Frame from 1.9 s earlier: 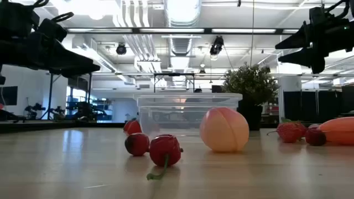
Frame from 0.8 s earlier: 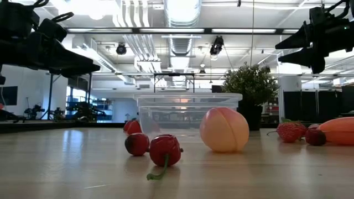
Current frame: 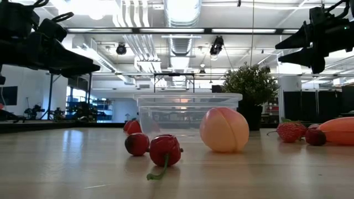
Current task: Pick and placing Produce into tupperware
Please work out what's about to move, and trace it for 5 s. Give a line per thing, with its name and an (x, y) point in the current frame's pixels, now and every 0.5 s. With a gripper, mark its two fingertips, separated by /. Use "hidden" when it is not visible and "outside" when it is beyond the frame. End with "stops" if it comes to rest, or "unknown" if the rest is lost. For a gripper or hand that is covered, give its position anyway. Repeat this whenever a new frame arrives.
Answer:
robot's right gripper: (275, 49)/(278, 60) (274, 36)/(276, 49) outside outside outside outside (346, 2)/(334, 23) outside outside outside outside

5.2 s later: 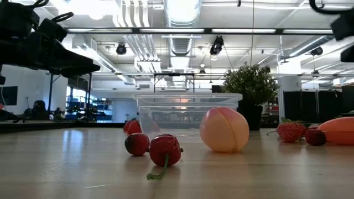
small pink toy fruit: hidden hidden hidden hidden hidden hidden hidden hidden (250, 68) (215, 80) (192, 87)
robot's right gripper: outside outside outside outside outside outside outside (318, 58)/(326, 66) (228, 60)/(232, 68) (208, 76)/(209, 83) (190, 66)/(191, 74)

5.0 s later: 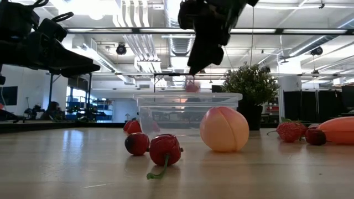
small pink toy fruit: (192, 87) (165, 129) stops
robot's right gripper: (190, 66)/(191, 74) (207, 75)/(212, 83) (244, 78)/(244, 82) (295, 67)/(300, 69) outside outside outside outside/(352, 106) outside/(342, 113) outside/(337, 122) outside/(341, 132)

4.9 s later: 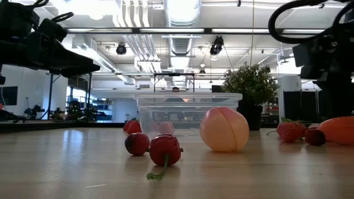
orange toy carrot: (351, 131) (345, 124) (340, 117) (309, 94) (207, 66) (171, 91) (168, 92) (178, 125) stops
robot's right gripper: outside/(340, 129) outside/(342, 137) outside/(344, 137) (315, 93)/(301, 93) (204, 71)/(205, 75) (171, 100)/(173, 100) (166, 95)/(170, 93) (184, 95)/(191, 92) (227, 88)/(242, 82) (256, 74)/(290, 67) (252, 80)/(291, 77)

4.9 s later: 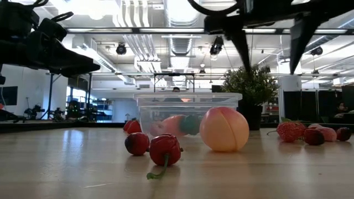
robot's right gripper: (252, 77)/(291, 74) (265, 63)/(303, 60) (239, 67)/(264, 73) (229, 100)/(248, 104) (216, 113)/(234, 117) (221, 121)/(242, 123) (223, 126)/(241, 128) (224, 125)/(240, 127) (226, 126)/(236, 127) (219, 119)/(229, 121) (187, 74)/(197, 77)

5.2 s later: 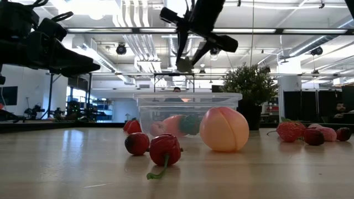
orange toy carrot: (180, 125) (186, 125) (191, 125) (194, 125) (192, 125) stops
robot's right gripper: (178, 63)/(189, 68) (165, 66)/(176, 73) (159, 83)/(180, 93) (223, 76)/(248, 76) (231, 96)/(252, 95) (234, 123)/(256, 123) (235, 132)/(256, 133) (236, 131)/(250, 132) (237, 131)/(245, 132) (212, 110)/(219, 112) (171, 69)/(178, 74)

